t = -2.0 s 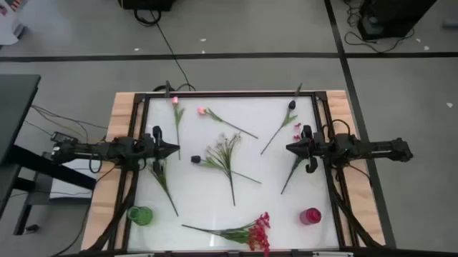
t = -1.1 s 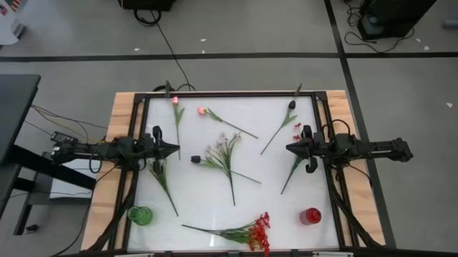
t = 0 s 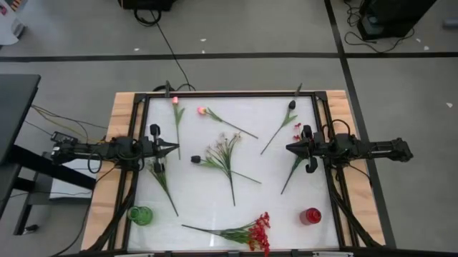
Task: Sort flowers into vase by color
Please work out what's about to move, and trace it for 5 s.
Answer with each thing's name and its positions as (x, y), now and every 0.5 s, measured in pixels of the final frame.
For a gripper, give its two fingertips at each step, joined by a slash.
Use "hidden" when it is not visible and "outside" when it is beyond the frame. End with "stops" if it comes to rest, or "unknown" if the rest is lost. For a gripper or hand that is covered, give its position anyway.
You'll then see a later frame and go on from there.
robot's left gripper: (179, 146)/(179, 147) (179, 146)/(179, 147) (177, 135)/(177, 136) (174, 129)/(174, 130) (167, 118)/(167, 119) (184, 128)/(186, 131) (189, 134)/(191, 138) (189, 133)/(191, 137) (189, 134)/(191, 138) (187, 133)/(190, 138) (185, 129)/(189, 134)
robot's right gripper: (286, 147)/(286, 145) (286, 147)/(286, 145) (289, 143)/(289, 141) (289, 128)/(288, 128) (287, 106)/(288, 107) (282, 120)/(286, 121) (277, 128)/(282, 129) (282, 123)/(286, 125) (276, 126)/(281, 128) (257, 120)/(261, 121) (235, 115)/(238, 114)

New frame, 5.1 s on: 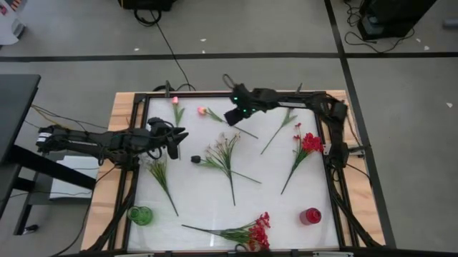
pink tulip: (224, 121) (224, 121) (224, 121) (224, 121) (224, 121) (224, 119) (214, 105) (188, 83) (174, 96) (169, 104) (167, 98)
robot's left gripper: (185, 129)/(189, 134) (185, 130)/(188, 135) (185, 130)/(188, 135) (185, 131)/(188, 135) (185, 131)/(188, 135) (185, 132)/(188, 136) (185, 129)/(188, 132) (187, 110)/(191, 116) (180, 100)/(183, 107) (177, 100)/(178, 105) (178, 102)/(179, 104)
robot's right gripper: (234, 117)/(237, 115) (228, 121)/(230, 119) (227, 125)/(229, 123) (240, 130)/(242, 126) (244, 133)/(246, 130) (245, 134)/(245, 134) (238, 117)/(238, 117) (216, 107)/(216, 106) (205, 119)/(205, 119) (206, 125)/(206, 125) (200, 118)/(201, 118)

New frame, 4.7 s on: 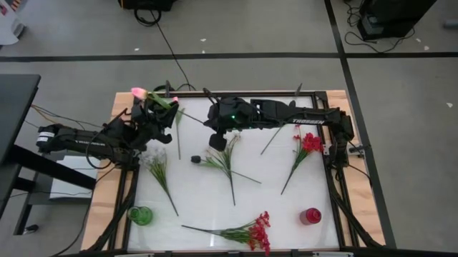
pink tulip: (168, 106) (166, 91) (166, 93) (166, 94) (175, 99) (183, 104) (188, 108) (191, 110) (182, 126) (155, 152) (124, 179)
robot's left gripper: (178, 102)/(179, 104) (177, 101)/(178, 102) (176, 99)/(178, 103) (177, 101)/(177, 101) (181, 105)/(181, 105) (185, 108)/(185, 108) (192, 116)/(192, 116) (193, 115)/(193, 115) (181, 133)/(181, 133) (158, 165)/(158, 165) (118, 184)/(118, 184)
robot's right gripper: (205, 124)/(205, 124) (200, 118)/(200, 118) (201, 118)/(201, 118) (201, 120)/(201, 119) (209, 115)/(211, 112) (251, 90)/(255, 85) (279, 115)/(279, 111) (286, 123)/(286, 120) stops

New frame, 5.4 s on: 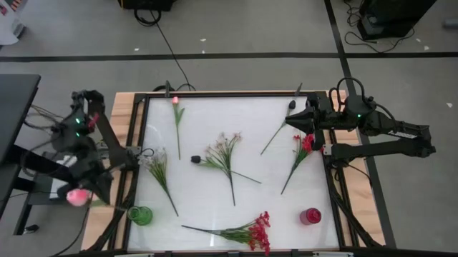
pink tulip: (99, 203) (87, 205) (90, 209) (104, 213) (121, 211) (127, 207) (134, 201) (145, 198) (154, 201) stops
green glass vase: (140, 216) (140, 216) (140, 216) (140, 216) (141, 216) (152, 209) (160, 204) stops
robot's left gripper: (108, 208)/(108, 208) (95, 207)/(95, 207) (99, 211)/(99, 211) (112, 214)/(112, 214) (125, 212)/(125, 213) (134, 204)/(134, 204) (136, 203)/(136, 203) (145, 195)/(140, 199) (137, 192)/(127, 199) (142, 163)/(135, 169) (152, 149)/(150, 155)

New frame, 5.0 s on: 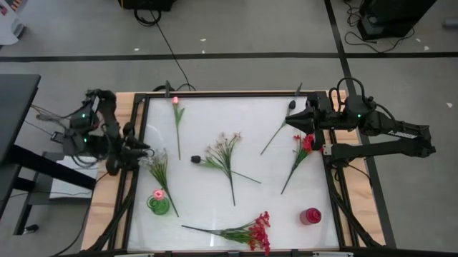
pink tulip: (177, 124) (177, 124) (177, 124) (177, 124) (177, 124) (177, 124) (176, 120) (174, 115) (169, 110) (152, 105) (137, 114)
robot's left gripper: (152, 149)/(150, 155) (188, 150)/(189, 156) (179, 120)/(184, 122) (171, 123)/(177, 124) (173, 127)/(181, 128) (175, 128)/(181, 128) (178, 123)/(178, 123) (175, 118)/(175, 118) (169, 117)/(169, 117) (150, 108)/(150, 108) (135, 122)/(135, 122)

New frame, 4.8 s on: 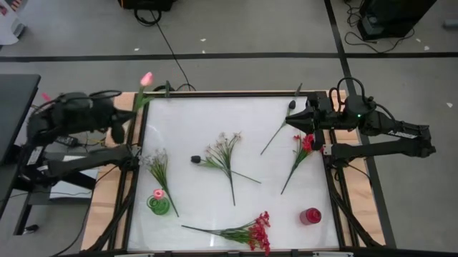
pink tulip: (138, 108) (136, 124) (134, 140) (134, 157) (140, 163) (146, 169) (149, 175) (137, 183) (136, 188) stops
robot's left gripper: (137, 114)/(137, 114) (141, 131)/(141, 131) (135, 152)/(135, 152) (137, 162)/(137, 162) (149, 156)/(149, 156) (162, 153)/(162, 153) (150, 179)/(150, 179) (137, 189)/(137, 189) (143, 194)/(143, 194) (143, 195)/(142, 196) (147, 193)/(137, 197)

